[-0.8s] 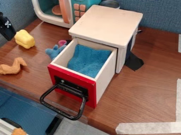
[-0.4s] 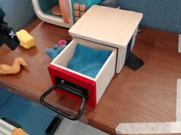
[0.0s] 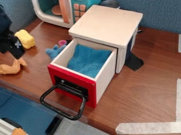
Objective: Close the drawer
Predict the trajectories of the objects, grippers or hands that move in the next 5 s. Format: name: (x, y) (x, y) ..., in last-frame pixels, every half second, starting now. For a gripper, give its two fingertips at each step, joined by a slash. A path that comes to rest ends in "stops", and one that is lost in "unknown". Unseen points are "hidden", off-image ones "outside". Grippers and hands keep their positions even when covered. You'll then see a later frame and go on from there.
red-front drawer with black handle: (81, 73) (81, 73) (81, 73) (82, 72) (82, 72) (83, 71) (85, 68) (89, 63) (93, 57) (97, 52) (100, 49)
black robot gripper: (18, 59)/(3, 53) (24, 78)/(9, 69) (30, 98)/(15, 86) (37, 110)/(21, 96) (43, 117)/(28, 103) (49, 124)/(34, 110) (55, 125)/(39, 111) (61, 116)/(45, 104) (67, 109)/(51, 98) (73, 101)/(56, 90) (76, 95)/(59, 84)

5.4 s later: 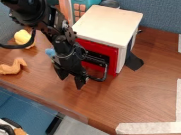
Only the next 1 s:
black robot gripper: (79, 89)/(62, 80) (78, 93)/(61, 83) (77, 96)/(60, 85)

